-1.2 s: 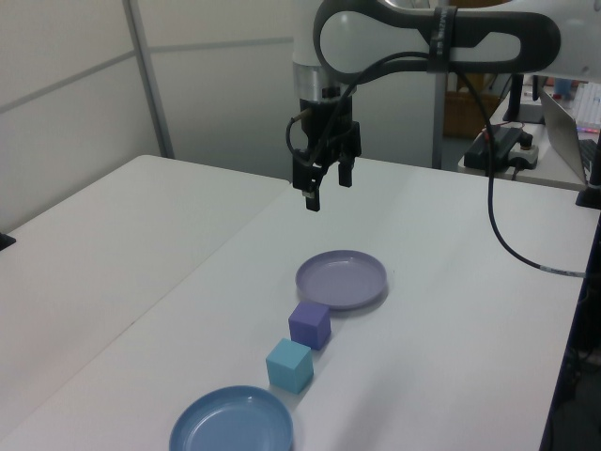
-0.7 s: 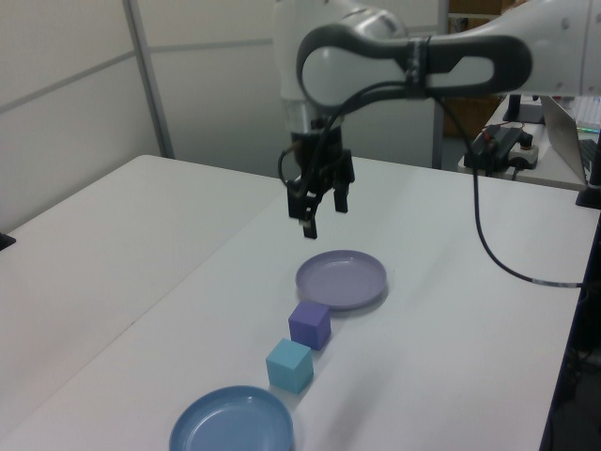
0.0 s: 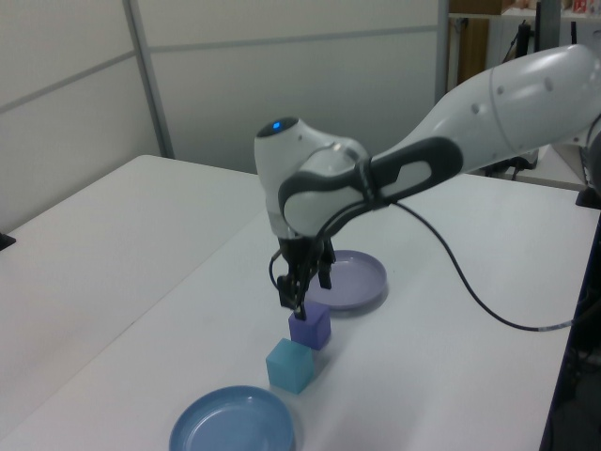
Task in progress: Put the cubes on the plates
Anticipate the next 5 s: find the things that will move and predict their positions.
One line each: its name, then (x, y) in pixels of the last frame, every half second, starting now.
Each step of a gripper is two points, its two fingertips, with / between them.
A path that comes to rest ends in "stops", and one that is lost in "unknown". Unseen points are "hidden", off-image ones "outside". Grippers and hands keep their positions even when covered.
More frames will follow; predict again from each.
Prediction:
purple cube: (310, 325) (310, 323) (311, 286) (325, 264) (343, 272) stops
light blue cube: (290, 365) (290, 365) (290, 365) (290, 365) (290, 365) (290, 365) (290, 365) (289, 357) (279, 352) (256, 375) (248, 410)
gripper: (326, 289)/(303, 317) (321, 310)/(302, 337) (304, 281)/(288, 298) (347, 247)/(331, 260) (345, 248)/(322, 267) (310, 282)/(289, 308) (299, 328)/(281, 359) (300, 345)/(284, 376) (291, 317)/(279, 337) (261, 356)/(247, 381) (256, 394)/(236, 427)

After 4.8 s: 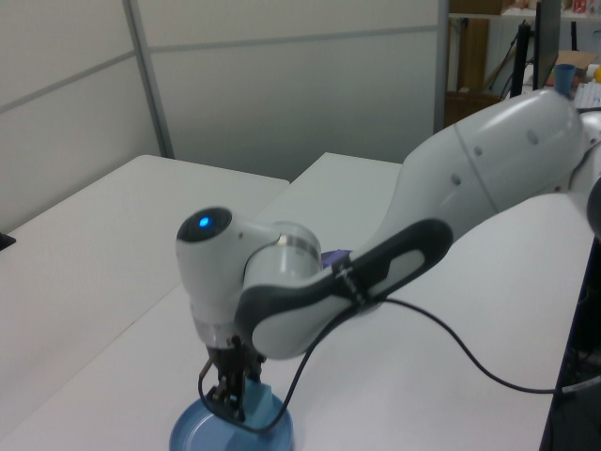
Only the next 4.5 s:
light blue cube: (248, 405) (247, 420) stops
gripper: (255, 389)/(240, 416) (243, 349)/(208, 385) (323, 219)/(288, 246) (341, 193)/(305, 215) (350, 177)/(315, 197) (347, 175)/(312, 195) (343, 175)/(309, 194) (344, 174)/(309, 194) (346, 171)/(311, 189) (347, 170)/(312, 189)

